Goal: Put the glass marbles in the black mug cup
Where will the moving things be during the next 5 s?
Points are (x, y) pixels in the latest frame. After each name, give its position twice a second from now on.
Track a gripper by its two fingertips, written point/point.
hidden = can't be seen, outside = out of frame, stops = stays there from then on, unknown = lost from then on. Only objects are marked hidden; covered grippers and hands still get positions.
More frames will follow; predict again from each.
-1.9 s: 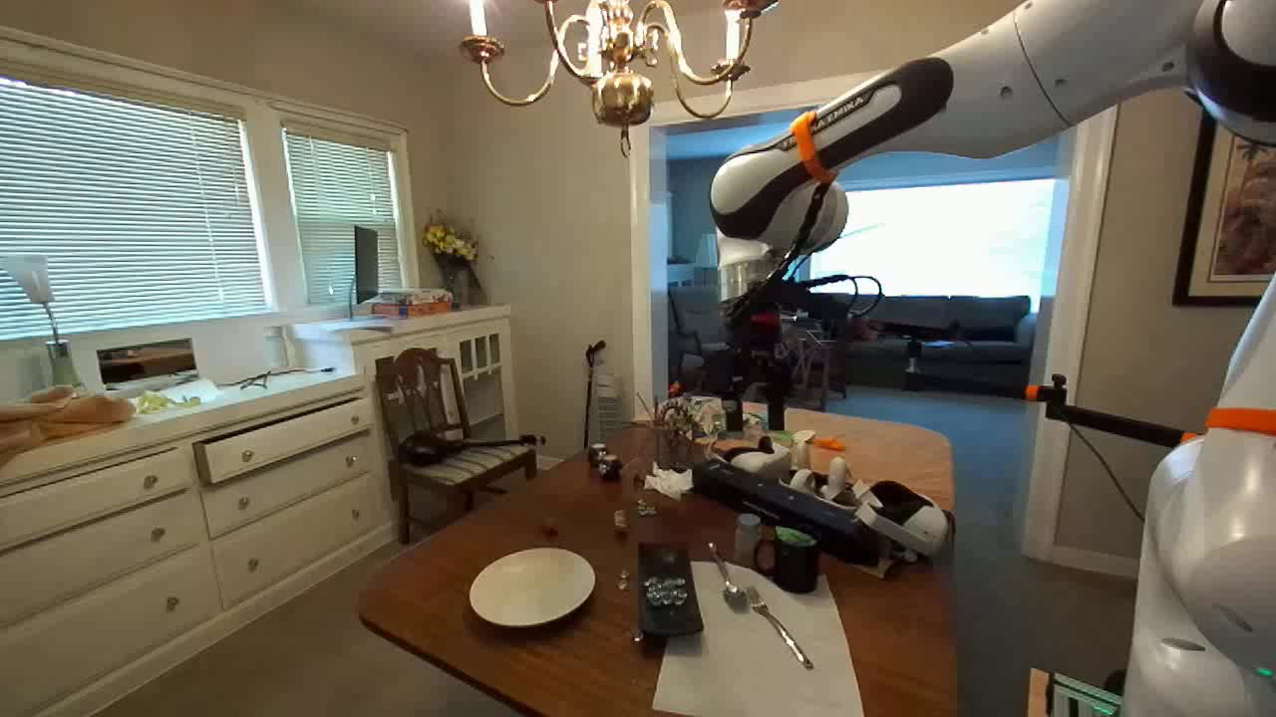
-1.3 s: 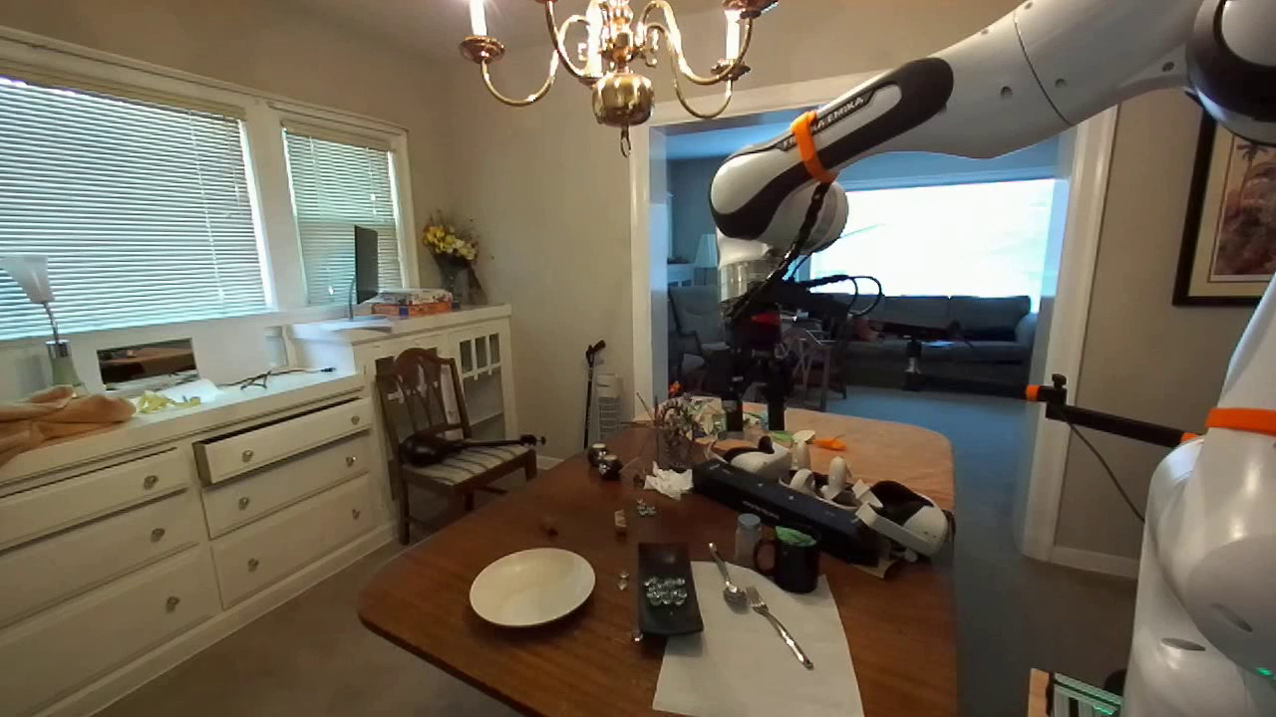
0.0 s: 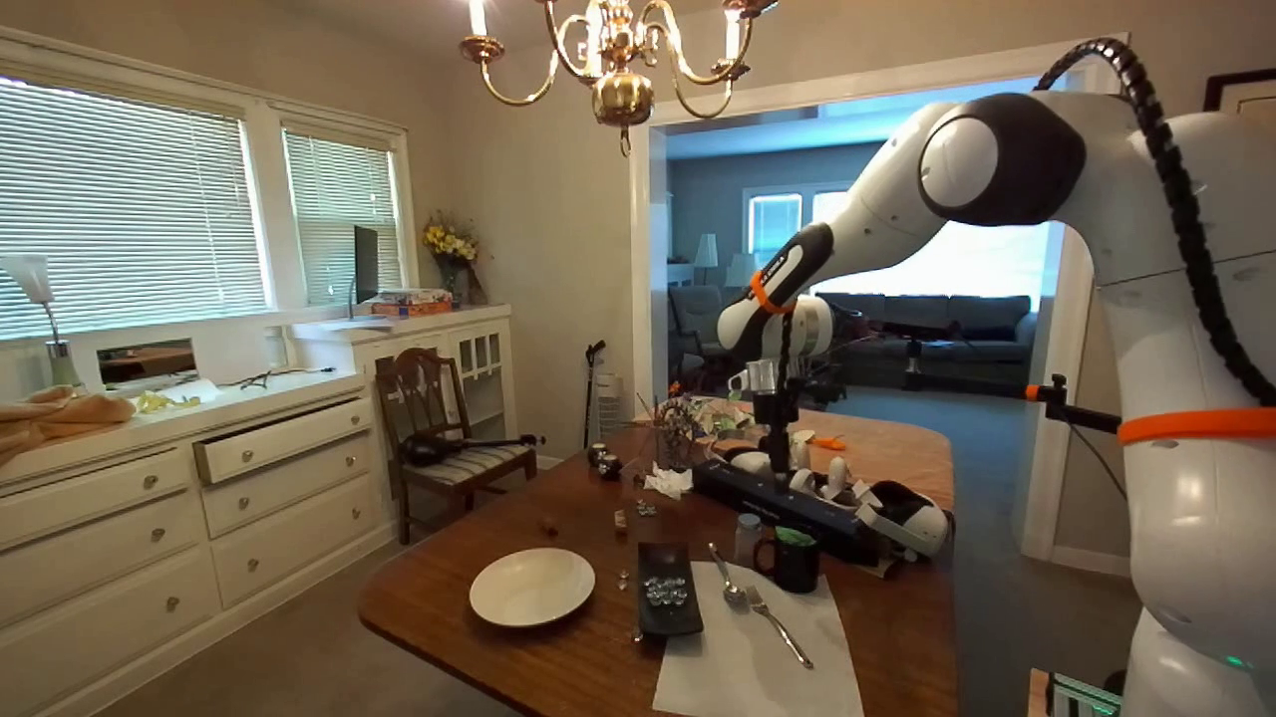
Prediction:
green packet: (794, 542) (794, 542) (794, 542) (794, 542) (794, 542) (794, 542) (794, 542) (791, 543) (789, 545) (784, 523) (778, 486)
gripper: (784, 483)/(785, 494) (798, 492)/(801, 503) (814, 509)/(814, 519) (810, 511)/(805, 523) (803, 516)/(798, 527) (802, 528)/(797, 540) (796, 537)/(790, 547) (791, 532)/(783, 540) (798, 541)/(793, 544) (796, 545)/(795, 545) (793, 495)/(793, 495)

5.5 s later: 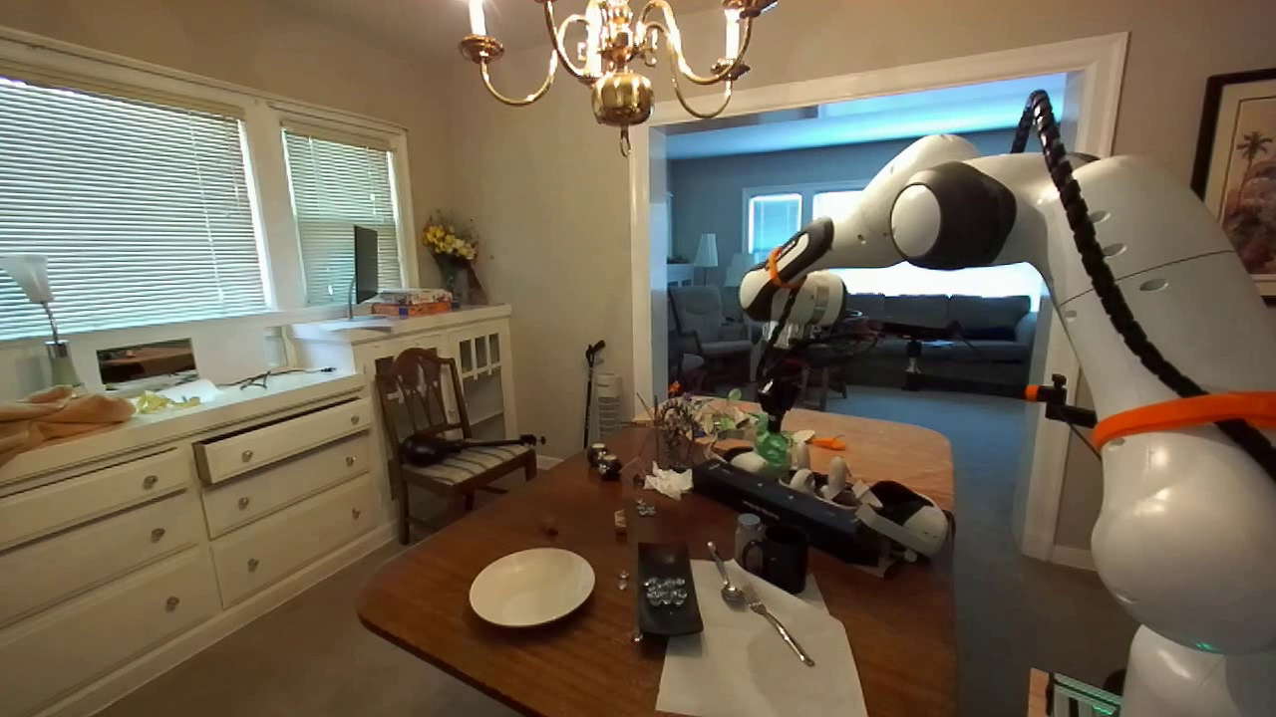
green packet: (772, 446) (752, 471) (732, 496) (716, 516) stops
gripper: (775, 432)/(775, 432) (741, 473)/(740, 473) (716, 502)/(711, 504) (736, 463)/(717, 471) (735, 456)/(719, 462) (728, 460)/(715, 465) (700, 480)/(694, 481) (683, 502)/(683, 502) (670, 524)/(671, 525) (663, 530)/(663, 535) (661, 537)/(662, 544)

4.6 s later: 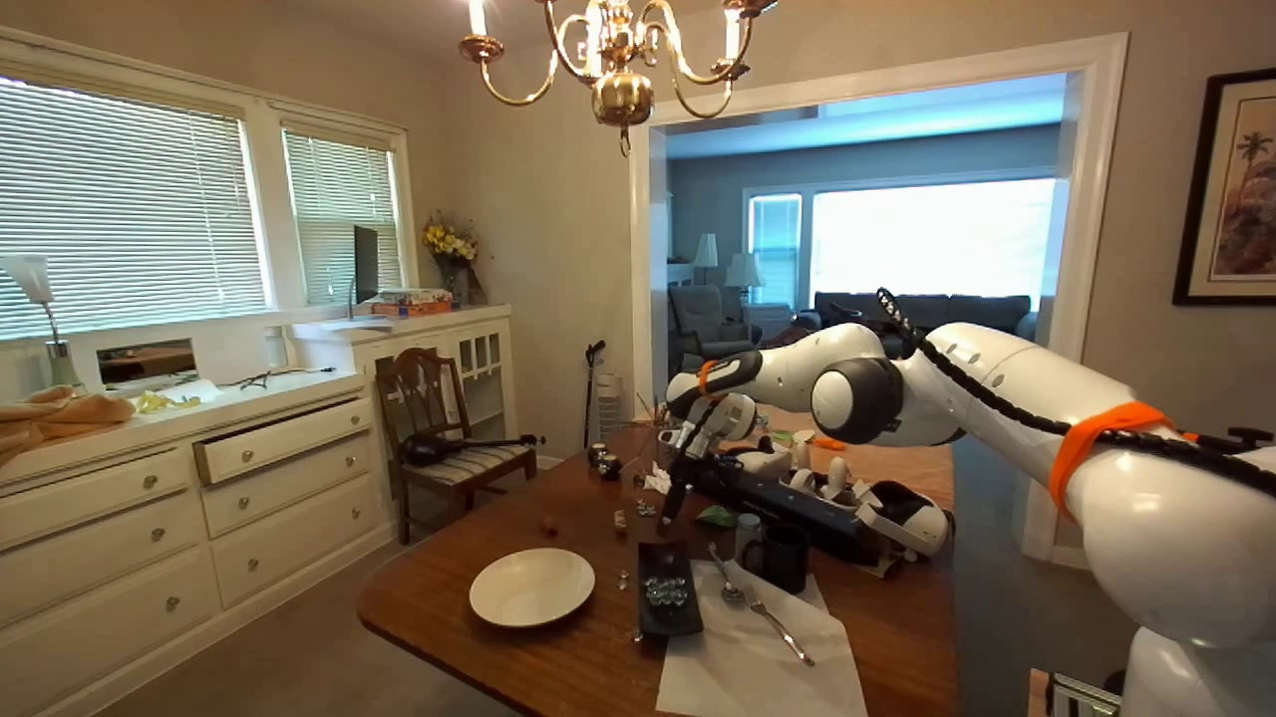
black rectangular tray: (668, 590) (668, 590) (668, 590) (668, 593) (668, 600) (669, 603) (671, 595) (674, 588) (672, 538) (684, 495) (690, 484)
glass marbles: (666, 592) (666, 592) (666, 592) (666, 595) (666, 601) (667, 603) (670, 598) (674, 592) (674, 542) (684, 499) (692, 488)
gripper: (662, 531)/(663, 537) (662, 539)/(663, 546) (671, 552)/(671, 554) (673, 557)/(672, 557) (672, 563)/(671, 563) (673, 557)/(673, 557) (684, 560)/(684, 560) (690, 548)/(689, 547) (698, 501)/(697, 500) (716, 463)/(715, 462) (726, 454)/(725, 453)

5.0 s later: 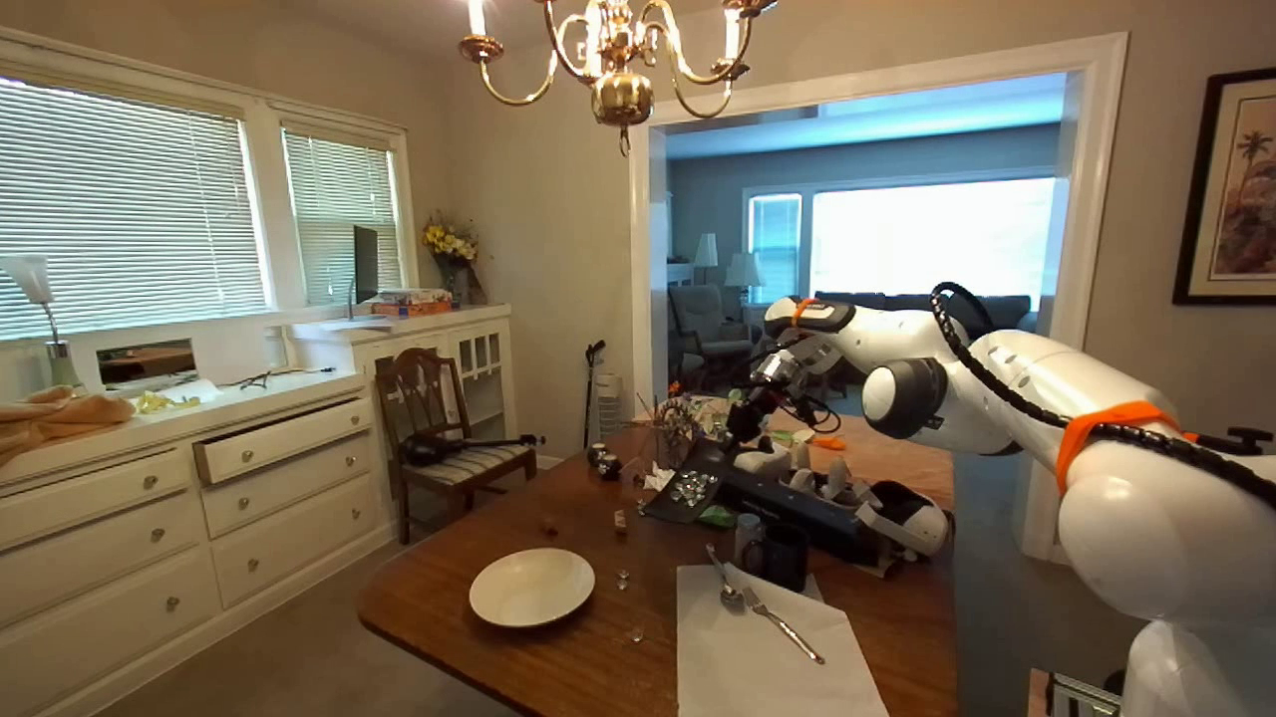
black rectangular tray: (690, 484) (697, 488) (718, 482) (723, 488) (728, 495) (735, 504) (751, 523) (757, 529) stops
glass marbles: (692, 488) (699, 492) (720, 488) (725, 497) (730, 505) (737, 516) (752, 535) (757, 541) (760, 544) (762, 550) (764, 554)
gripper: (726, 454)/(725, 453) (729, 456)/(728, 455) (748, 452)/(747, 451) (754, 448)/(753, 447) (753, 455)/(752, 454) (748, 475)/(748, 473) (753, 485)/(753, 484) stops

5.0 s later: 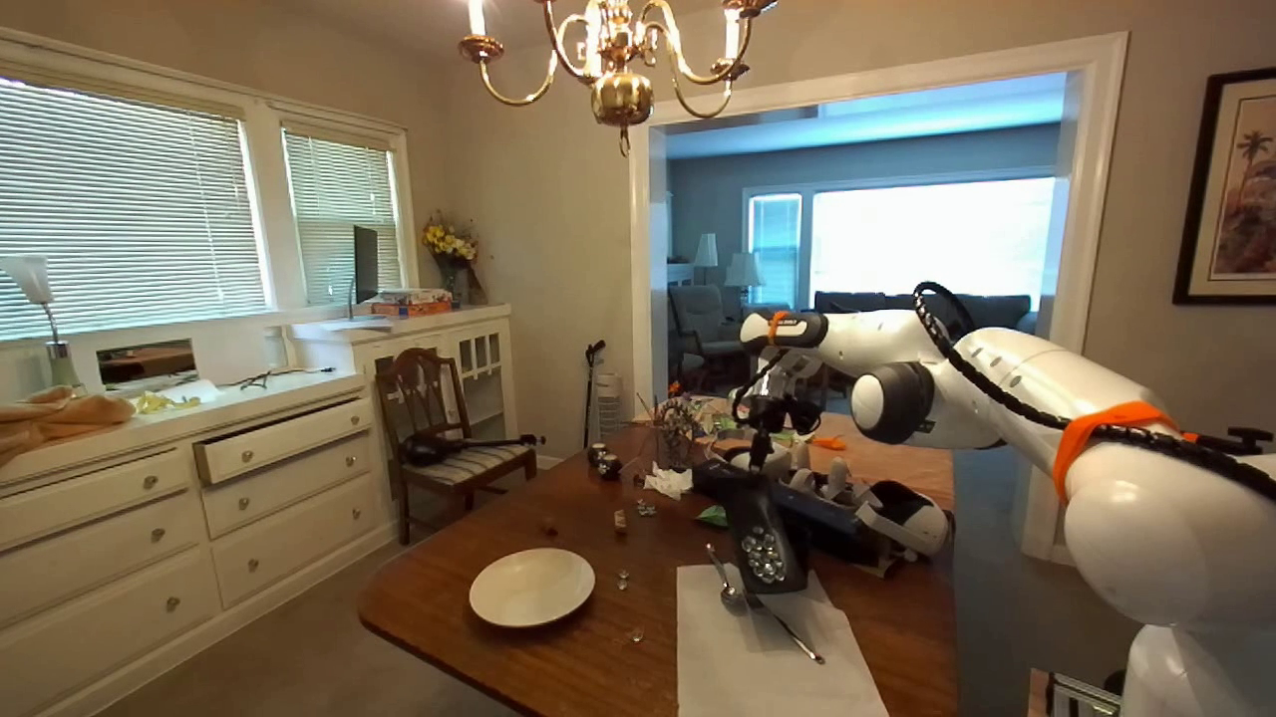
black rectangular tray: (762, 538) (754, 537) (766, 524) (773, 510) (770, 508) (768, 504) (766, 500) (770, 490) stops
glass marbles: (764, 554) (754, 555) (766, 542) (771, 528) (768, 528) stops
gripper: (753, 488)/(753, 488) (749, 493)/(749, 492) (766, 480)/(765, 479) (781, 467)/(780, 466) (782, 464)/(782, 464) (781, 462)/(780, 462) (778, 460)/(778, 459) (787, 445)/(786, 444) (786, 442)/(785, 442) (779, 443)/(778, 443) (775, 445)/(775, 445)

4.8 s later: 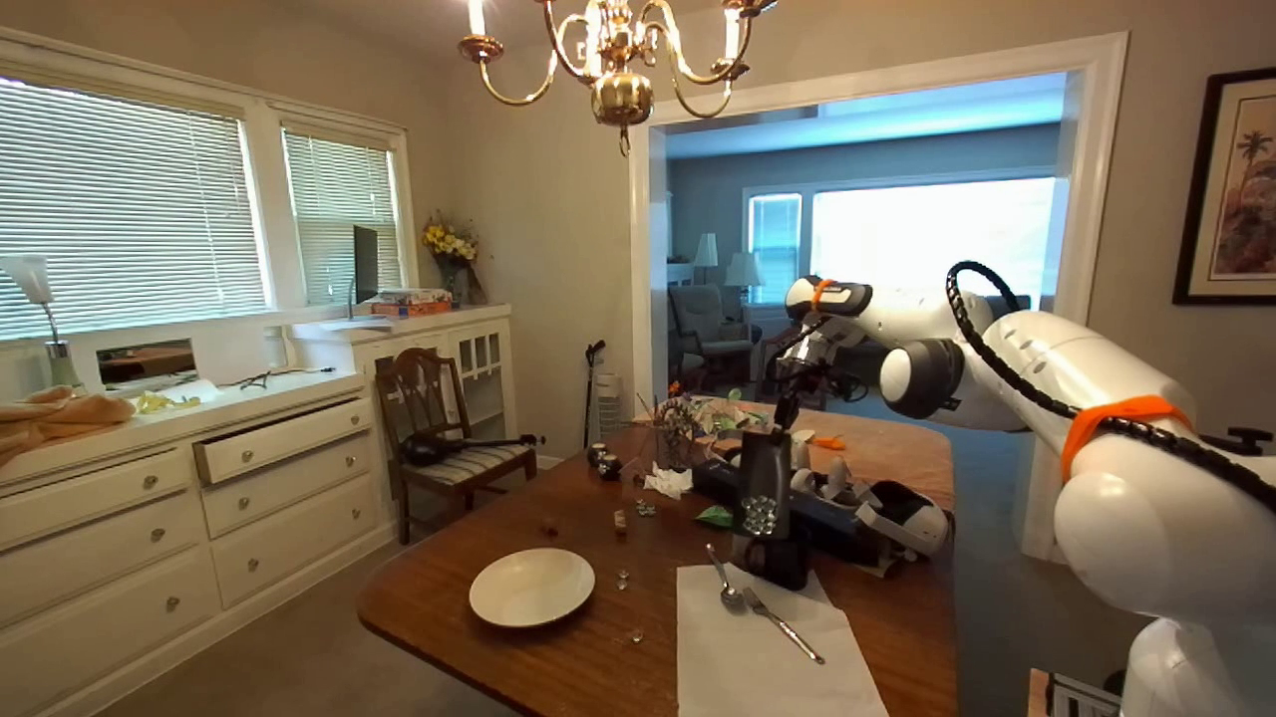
black rectangular tray: (764, 486) (780, 486) (782, 486) (782, 486) (778, 485) (776, 483) (777, 480) (778, 475) (778, 469) (775, 460) (774, 448)
glass marbles: (760, 516) (783, 521) (786, 523) (783, 524) (777, 523) (772, 521) (773, 519) (774, 517) (775, 515) (774, 514) hidden
gripper: (775, 445)/(775, 444) (781, 441)/(781, 441) (780, 438)/(780, 437) (781, 440)/(781, 440) (783, 439)/(783, 439) (783, 436)/(783, 436) (787, 434)/(787, 434) (788, 429)/(788, 429) (788, 422)/(788, 422) (784, 415)/(784, 415) (780, 401)/(780, 401)

